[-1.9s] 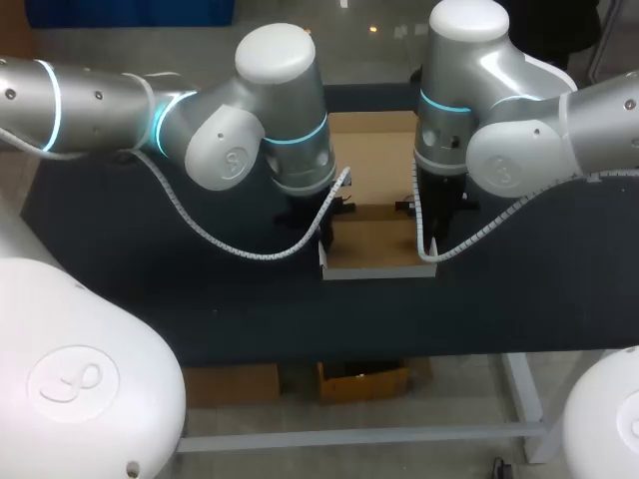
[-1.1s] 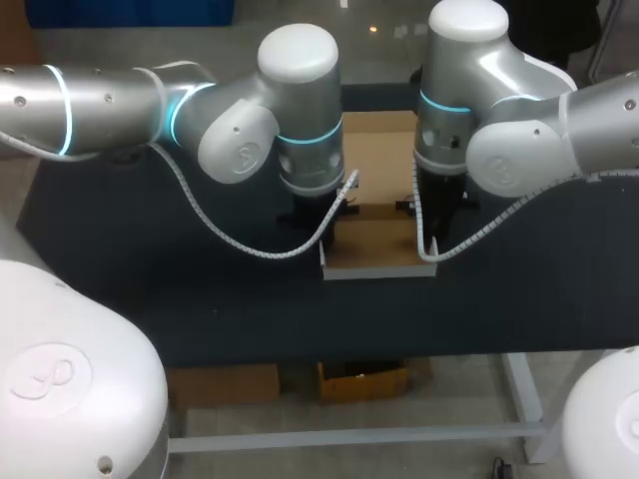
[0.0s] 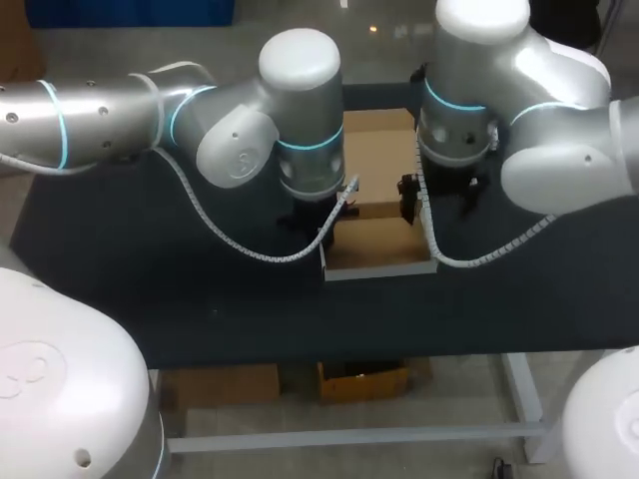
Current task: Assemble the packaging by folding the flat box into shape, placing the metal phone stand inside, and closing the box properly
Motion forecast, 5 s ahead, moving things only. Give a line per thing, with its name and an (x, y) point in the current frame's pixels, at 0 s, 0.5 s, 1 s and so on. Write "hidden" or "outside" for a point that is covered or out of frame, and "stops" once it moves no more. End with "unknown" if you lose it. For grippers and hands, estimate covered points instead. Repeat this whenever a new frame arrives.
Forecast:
robot's right gripper: (440, 214) (460, 202) (482, 205) (482, 211) (504, 223) (530, 237) (539, 246) (550, 248) (555, 249) stops

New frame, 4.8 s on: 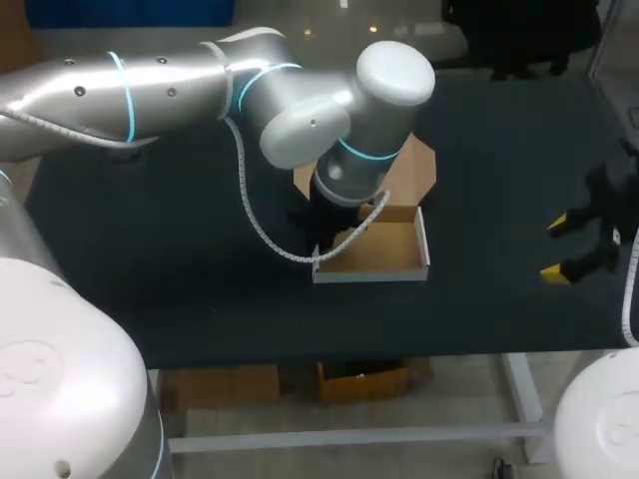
robot's left gripper: (313, 244) (310, 242) (311, 237) (306, 232) (293, 232) (272, 235) (257, 239) (247, 240) (240, 231) (233, 226) (228, 221)
robot's right gripper: (555, 248) (554, 249) (555, 249) (554, 249) (554, 249) (554, 249) (559, 249) (596, 253) (627, 260) (637, 253) outside

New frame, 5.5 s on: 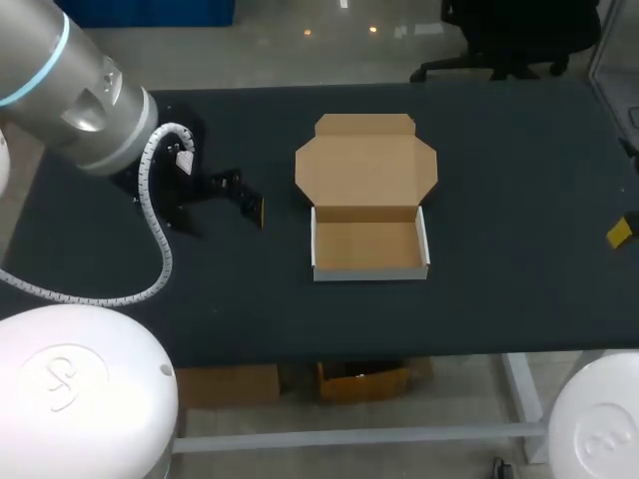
robot's left gripper: (225, 219) (221, 222) (222, 221) (223, 220) (221, 227) (212, 236) (193, 243) (172, 238) (157, 231) (152, 226) (153, 225)

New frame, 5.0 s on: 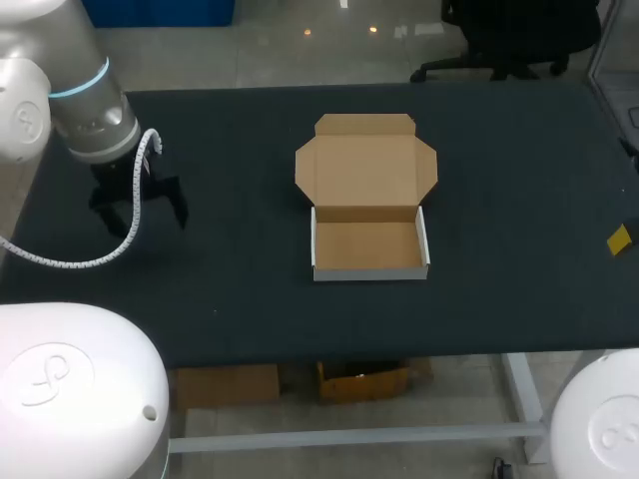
robot's left gripper: (153, 225) (154, 227) (148, 220) (141, 213) (141, 207) (142, 201) (139, 197) (135, 189) (133, 182) (131, 175) (129, 169)

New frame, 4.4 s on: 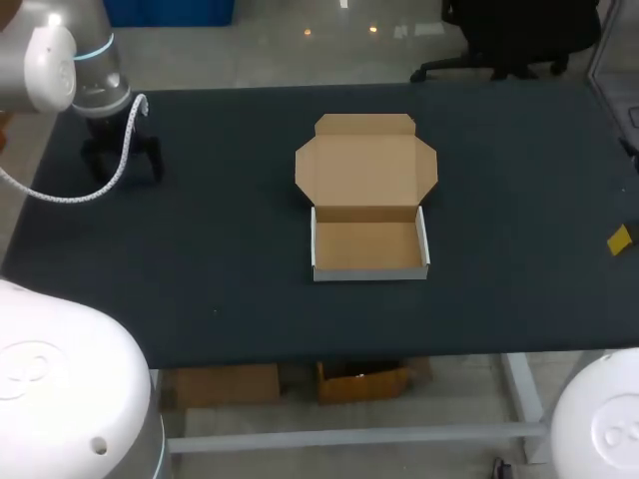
robot's left gripper: (131, 177) (130, 170) (128, 165) (128, 165) (128, 163) (126, 162) (124, 158) (123, 154) (121, 151) stops

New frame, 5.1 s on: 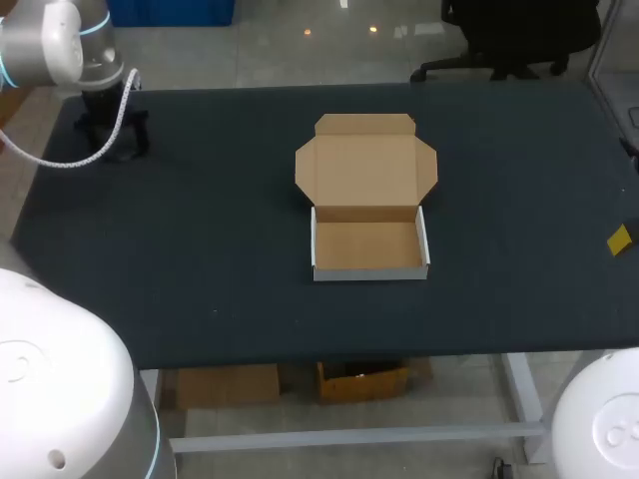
black metal phone stand: (123, 147) (123, 147) (121, 146) (119, 146) (120, 146) (122, 147) (123, 148) (128, 150) (135, 157) (141, 163) (146, 166)
robot's left gripper: (121, 149) (121, 149) (121, 148) (119, 147) (118, 147) (118, 148) (123, 147) (128, 149) (134, 157) (141, 164) (145, 167)
robot's right gripper: outside outside outside outside outside outside outside outside outside (637, 239) (633, 242)

